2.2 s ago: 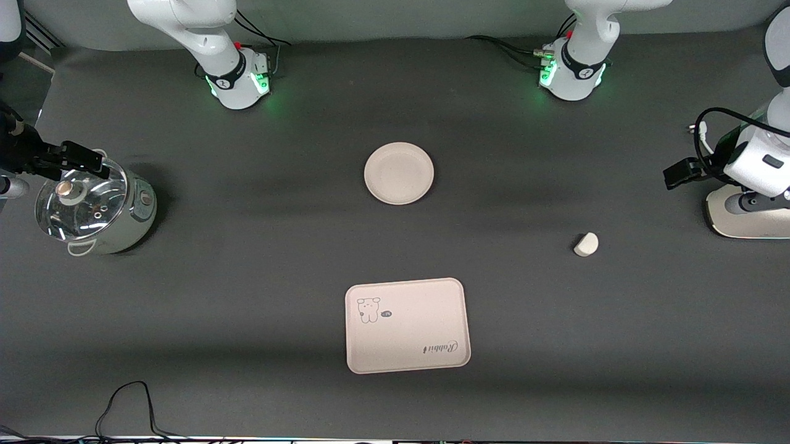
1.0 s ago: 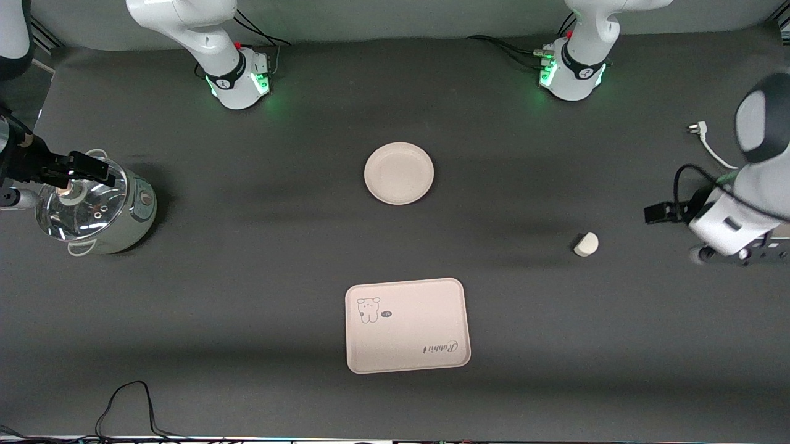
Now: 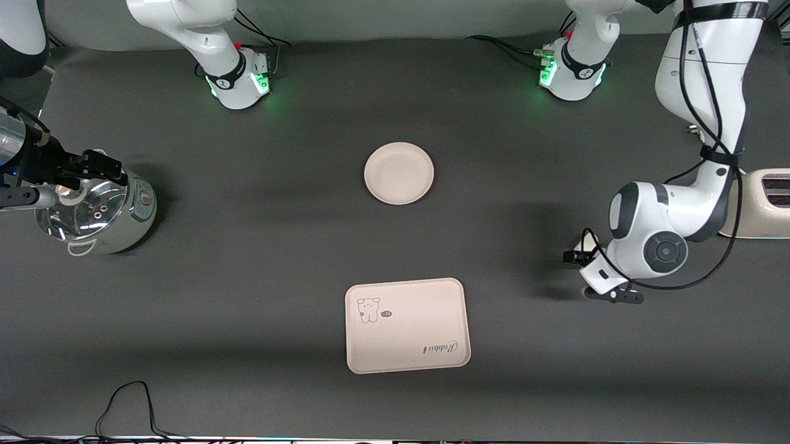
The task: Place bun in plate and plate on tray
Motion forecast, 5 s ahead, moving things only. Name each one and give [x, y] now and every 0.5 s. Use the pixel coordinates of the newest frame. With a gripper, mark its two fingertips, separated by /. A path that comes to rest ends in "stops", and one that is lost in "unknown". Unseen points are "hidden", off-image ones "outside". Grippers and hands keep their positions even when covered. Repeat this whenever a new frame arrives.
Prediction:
small white bun: [586, 244] hidden [583, 247] [592, 237] [603, 226] [612, 216] hidden hidden hidden hidden hidden
robot's left gripper: [571, 259]/[606, 263] [566, 242]/[598, 248] [577, 244]/[587, 246] [589, 244]/[592, 245] [618, 221]/[622, 222] [605, 210]/[609, 211] [482, 217]/[486, 217] [423, 201]/[426, 201] [408, 190]/[411, 190] [400, 182]/[416, 180] [397, 186]/[428, 180]
robot's right gripper: [81, 185]/[125, 182] [90, 188]/[133, 184] [95, 189]/[137, 185] [94, 190]/[136, 187] [102, 194]/[145, 190] [125, 198]/[166, 193] [139, 201]/[178, 200] [153, 201]/[191, 199] [189, 198]/[227, 197] [234, 198]/[272, 196] [272, 193]/[307, 191]

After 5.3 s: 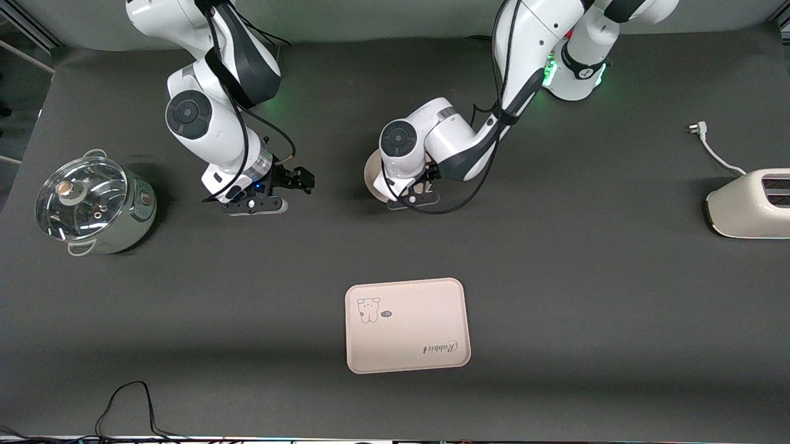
robot's left gripper: [397, 185]/[428, 180] [398, 184]/[429, 179] [399, 182]/[431, 176] [406, 183]/[438, 177] [514, 227]/[554, 220] [627, 241]/[675, 235] [676, 226]/[728, 218] [726, 209]/[781, 205] [704, 206]/[757, 206] [698, 208]/[751, 207] [696, 208]/[749, 207]
robot's right gripper: [272, 193]/[308, 191] [274, 195]/[309, 193] [275, 195]/[310, 193] [276, 195]/[311, 193] [300, 196]/[334, 192] [348, 185]/[378, 182] [358, 180]/[379, 179] [361, 186]/[368, 186] [354, 218]/[355, 218] [360, 204]/[368, 205] [351, 195]/[377, 195]

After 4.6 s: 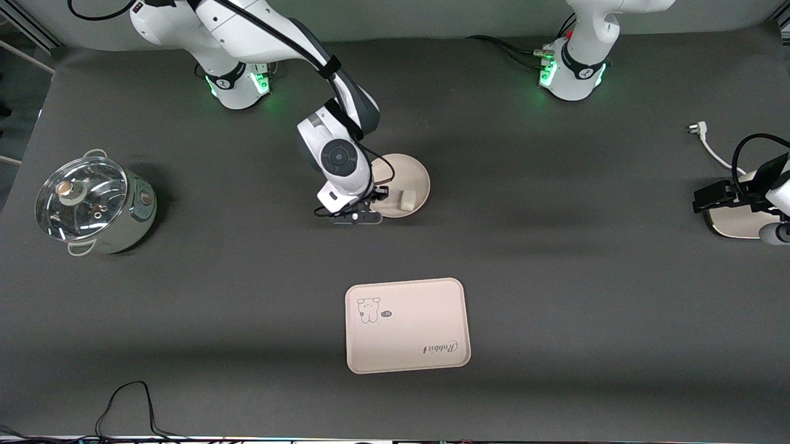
small white bun: [407, 200] [407, 200] [400, 213] [398, 225] [417, 238] [425, 282] [427, 320] [391, 344] [380, 349] stops
round beige plate: [395, 185] [395, 185] [398, 194] [398, 206] [388, 233] [396, 281] [400, 322] [398, 336] stops
robot's right gripper: [360, 200]/[372, 200] [353, 195]/[375, 195] [362, 195]/[366, 195] [362, 200]/[364, 200] [349, 224]/[351, 224] [345, 264]/[347, 265] [367, 313]/[369, 314] [357, 321]/[376, 325] [296, 300]/[332, 309] [144, 259]/[182, 274] [92, 225]/[125, 240]

